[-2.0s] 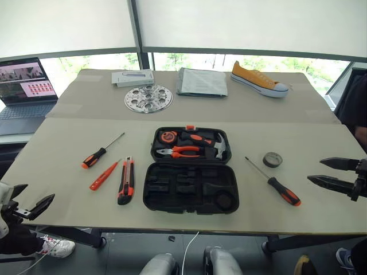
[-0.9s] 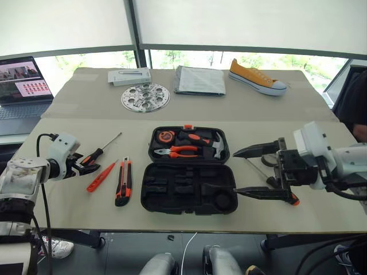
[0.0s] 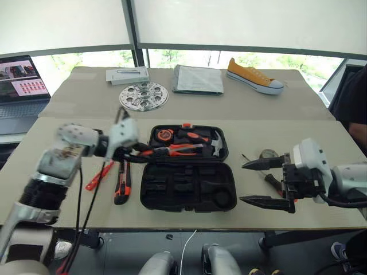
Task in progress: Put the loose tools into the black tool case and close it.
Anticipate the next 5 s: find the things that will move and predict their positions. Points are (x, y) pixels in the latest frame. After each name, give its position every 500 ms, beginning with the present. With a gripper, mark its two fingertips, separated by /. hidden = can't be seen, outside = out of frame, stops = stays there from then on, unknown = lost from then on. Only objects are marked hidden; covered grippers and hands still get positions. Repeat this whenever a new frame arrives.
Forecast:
small black and orange screwdriver: (167, 150) (178, 168) (181, 168) (181, 169) (181, 170) (179, 170) (176, 170) stops
large black and orange screwdriver: (271, 180) (271, 180) (272, 180) (273, 181) (274, 181) (270, 174) (262, 158) (255, 142) (218, 160) (204, 168) (191, 176)
left gripper: (153, 149)/(154, 159) (163, 166)/(162, 172) (167, 162)/(166, 174) (174, 167)/(173, 170) (174, 157)/(173, 167) (167, 146)/(166, 167) (158, 156)/(154, 181) (149, 167)/(143, 195) (150, 166)/(143, 194) (151, 165)/(145, 193) (152, 163)/(147, 191)
right gripper: (241, 167)/(239, 198) (243, 171)/(239, 202) (241, 174)/(238, 205) (241, 174)/(237, 205) (266, 178)/(255, 202) (296, 176)/(281, 190) (284, 163)/(274, 175) (271, 150)/(267, 159) (236, 157)/(231, 170) (221, 158)/(215, 174) (205, 158)/(198, 179)

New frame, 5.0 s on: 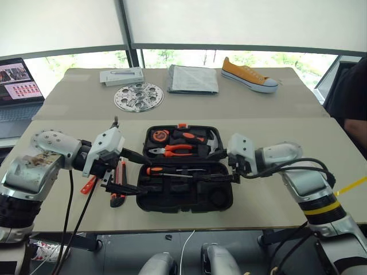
orange voltage tester pen: (96, 178) (96, 178) (96, 178) (98, 176) (96, 178) (96, 178) (127, 170) (166, 180) (167, 182) stops
left gripper: (152, 163)/(147, 191) (152, 164)/(148, 191) (138, 170)/(138, 197) (69, 198)/(86, 215) (72, 184)/(91, 198) (92, 178)/(99, 183) (121, 169)/(123, 175) (159, 173)/(157, 182) (163, 167)/(161, 180) (167, 162)/(165, 178) (169, 177)/(168, 180)
right gripper: (205, 158)/(198, 179) (197, 168)/(194, 178) (194, 171)/(195, 178) (211, 154)/(210, 179) (213, 151)/(210, 182) (214, 152)/(211, 184) (223, 161)/(218, 191) (223, 164)/(218, 195) stops

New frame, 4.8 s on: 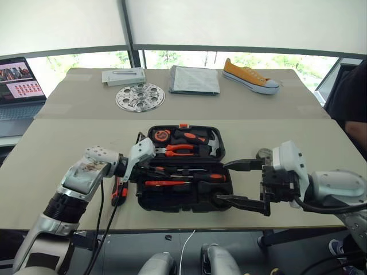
orange and black utility knife: (120, 182) (120, 182) (117, 183) (120, 181) (120, 182) (116, 181) (105, 165) (139, 172) (167, 186) (168, 192) (170, 198)
left gripper: (168, 175)/(167, 178) (171, 180)/(169, 183) (159, 168)/(156, 173) (104, 179)/(117, 187) (95, 186)/(114, 188) (111, 180)/(125, 180) (100, 164)/(113, 168) (133, 167)/(136, 179) (157, 177)/(155, 193) (154, 180)/(151, 194) (151, 183)/(148, 195)
right gripper: (223, 166)/(216, 197) (223, 167)/(217, 198) (222, 165)/(216, 195) (215, 162)/(212, 191) (209, 163)/(209, 193) (209, 164)/(207, 195) (213, 162)/(209, 193) (220, 166)/(216, 198) (225, 170)/(220, 202) (226, 170)/(220, 202) (228, 170)/(220, 201)

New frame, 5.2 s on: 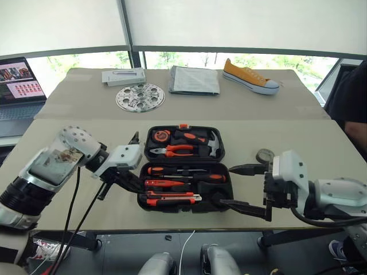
roll of black tape: (265, 156) (264, 156) (264, 155) (266, 157) (269, 158) (267, 158) (266, 157) (265, 156) (262, 155) (255, 155) (227, 169)
left gripper: (144, 186)/(144, 193) (154, 187)/(153, 192) (163, 187)/(162, 190) (171, 195)/(168, 197) (174, 195)/(171, 198) (173, 199)/(170, 201) (170, 179)/(169, 190) (167, 158)/(168, 179) (164, 149)/(166, 175) (162, 153)/(163, 182) (155, 168)/(153, 200)
right gripper: (228, 170)/(220, 201) (227, 170)/(219, 201) (227, 171)/(218, 201) (227, 173)/(218, 203) (225, 174)/(218, 205) (226, 172)/(218, 203) (241, 165)/(231, 190) (256, 157)/(244, 176) (260, 154)/(248, 168) (251, 154)/(245, 161) (225, 170)/(221, 178)

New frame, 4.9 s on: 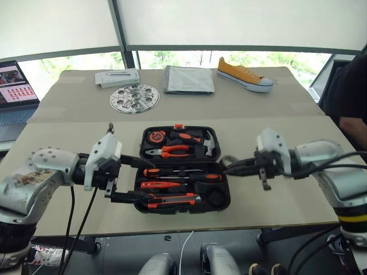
black tool case: (182, 170) (183, 170) (183, 170) (185, 170) (185, 173) (186, 179) (188, 182) (187, 182) (185, 181) (187, 171) (188, 152)
small black and orange screwdriver: (173, 171) (174, 171) (174, 171) (176, 171) (176, 174) (177, 180) (179, 183) (177, 183) (176, 183) (177, 178) (178, 162)
large black and orange screwdriver: (190, 178) (191, 178) (192, 178) (193, 178) (194, 181) (195, 187) (196, 190) (195, 191) (193, 190) (194, 182) (194, 167)
orange voltage tester pen: (164, 184) (165, 184) (165, 184) (167, 184) (167, 187) (166, 193) (168, 197) (167, 198) (166, 197) (167, 190) (170, 174)
orange and black utility knife: (171, 200) (172, 199) (172, 199) (173, 199) (174, 203) (174, 210) (176, 215) (175, 216) (174, 214) (176, 204) (177, 188)
roll of black tape: (229, 164) (220, 188) (218, 197) (219, 198) (221, 202) (223, 209) (224, 214) (223, 214) (221, 212) (224, 200) (221, 184)
left gripper: (155, 166)/(153, 198) (157, 175)/(154, 207) (158, 176)/(154, 208) (125, 172)/(127, 186) (128, 180)/(128, 185) (137, 190)/(137, 196) (130, 180)/(132, 188) (155, 154)/(153, 158) (149, 148)/(148, 152) (146, 144)/(144, 148) (143, 128)/(143, 132)
right gripper: (227, 165)/(223, 172) (218, 190)/(214, 198) (213, 197)/(215, 222) (241, 172)/(239, 181) (241, 176)/(240, 180) (235, 189)/(235, 194) (252, 175)/(247, 181) (231, 150)/(221, 155) (222, 150)/(221, 153) (221, 143)/(222, 147) (228, 129)/(229, 132)

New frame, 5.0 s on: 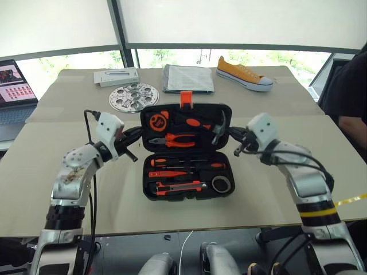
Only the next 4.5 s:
black tool case: (188, 152) (188, 161) (190, 176) (190, 174) (196, 176) (199, 179) (198, 179) (198, 179) (200, 178) (198, 176)
left gripper: (143, 128)/(143, 132) (122, 143)/(131, 154) (114, 151)/(128, 167) (151, 147)/(153, 154) (169, 154)/(167, 157) (182, 170)/(180, 173) (190, 175)/(188, 178) (193, 173)/(191, 177) (196, 172)/(193, 176) (198, 171)/(196, 175)
right gripper: (228, 129)/(229, 132) (254, 147)/(246, 161) (254, 176)/(247, 193) (229, 191)/(226, 198) (229, 190)/(227, 193) (231, 197)/(230, 199) (227, 198)/(226, 200) (223, 195)/(223, 198) (219, 198)/(218, 201) (223, 197)/(222, 199)

